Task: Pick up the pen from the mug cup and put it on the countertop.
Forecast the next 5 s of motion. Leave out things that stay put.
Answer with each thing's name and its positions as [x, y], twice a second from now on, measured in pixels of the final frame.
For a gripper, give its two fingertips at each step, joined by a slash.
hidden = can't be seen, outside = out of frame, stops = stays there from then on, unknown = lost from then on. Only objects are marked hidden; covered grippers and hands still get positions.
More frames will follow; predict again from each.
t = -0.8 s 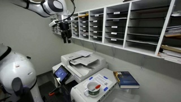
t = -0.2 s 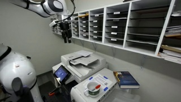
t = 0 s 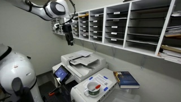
marker pen with red cap: [96, 88] [96, 88] [96, 88] [96, 88] [96, 88] [96, 88] [95, 88] [95, 88] [95, 87] [95, 85] [95, 79]
gripper: [73, 46]/[70, 45] [84, 62]/[84, 58] [93, 73]/[93, 68] [93, 74]/[93, 68] [92, 81]/[92, 76] [94, 85]/[94, 80] [96, 90]/[96, 85] [96, 90]/[96, 86] [96, 89]/[95, 86] [95, 87]/[95, 85] [97, 79]/[96, 78]

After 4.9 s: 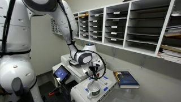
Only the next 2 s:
marker pen with red cap: [95, 79] [97, 75] [97, 75] [101, 79] [102, 76]
gripper: [97, 80]/[96, 79] [97, 77]/[97, 75] [96, 77]/[96, 76] [98, 77]/[98, 74] [102, 75]/[100, 69]

